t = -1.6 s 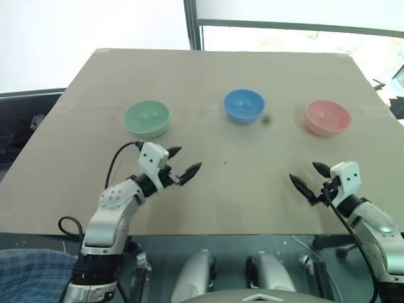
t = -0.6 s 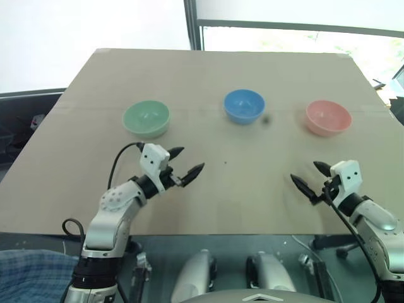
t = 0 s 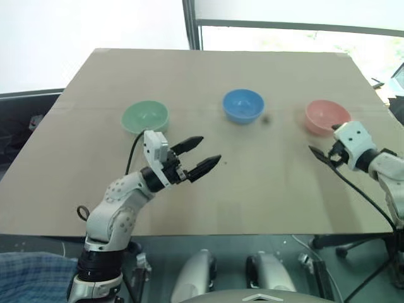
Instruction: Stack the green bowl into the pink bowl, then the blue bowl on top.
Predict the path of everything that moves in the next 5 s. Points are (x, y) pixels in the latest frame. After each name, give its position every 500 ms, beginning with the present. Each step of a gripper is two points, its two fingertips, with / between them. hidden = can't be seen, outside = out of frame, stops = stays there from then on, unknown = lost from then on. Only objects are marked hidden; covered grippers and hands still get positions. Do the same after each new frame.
pink bowl: (328, 118) (331, 116) (334, 113) (315, 119) (269, 142) (244, 155) (241, 156) (241, 157) stops
left gripper: (204, 137)/(222, 155) (207, 134)/(225, 154) (211, 131)/(229, 153) (209, 138)/(227, 160) (188, 152)/(206, 174) (172, 157)/(189, 179) (170, 145)/(188, 166) (170, 122)/(191, 143) (157, 121)/(176, 143) (152, 123)/(170, 144) (156, 125)/(169, 140)
right gripper: (331, 127)/(309, 146) (327, 124)/(312, 139) (322, 122)/(316, 131) (306, 129)/(300, 138) (266, 154)/(261, 163) (245, 163)/(242, 178) (262, 141)/(255, 162) (294, 107)/(280, 131) (317, 106)/(305, 135) (323, 103)/(311, 134) (326, 101)/(314, 133)

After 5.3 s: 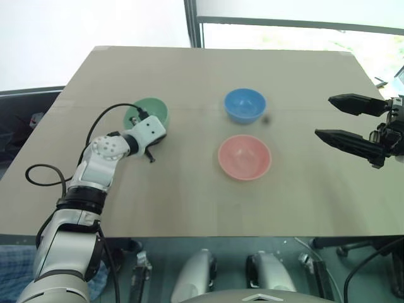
pink bowl: (244, 157) (244, 157) (244, 157) (244, 157) (244, 157) (244, 157) (240, 157) (238, 157) stops
green bowl: (146, 118) (189, 93) (225, 119) (249, 145) (244, 155) (243, 155) (240, 155) (238, 156) stops
blue bowl: (245, 105) (245, 105) (245, 105) (245, 105) (245, 105) (244, 105) (240, 105) (239, 105) (243, 100) (247, 90) (248, 107)
left gripper: (160, 128)/(167, 134) (198, 108)/(205, 116) (223, 137)/(227, 146) (245, 157)/(244, 174) (238, 124)/(237, 147) (178, 100)/(191, 116) (143, 113)/(160, 126) (134, 123)/(153, 134) (137, 123)/(155, 133) (154, 120)/(169, 132) (180, 121)/(189, 137)
right gripper: (328, 99)/(314, 131) (328, 101)/(314, 133) (326, 101)/(311, 133) (323, 102)/(308, 134) (319, 101)/(302, 131) (294, 91)/(275, 115) (247, 102)/(234, 119) (236, 110)/(229, 127) (236, 112)/(231, 123) (245, 107)/(239, 116) (252, 128)/(248, 137)

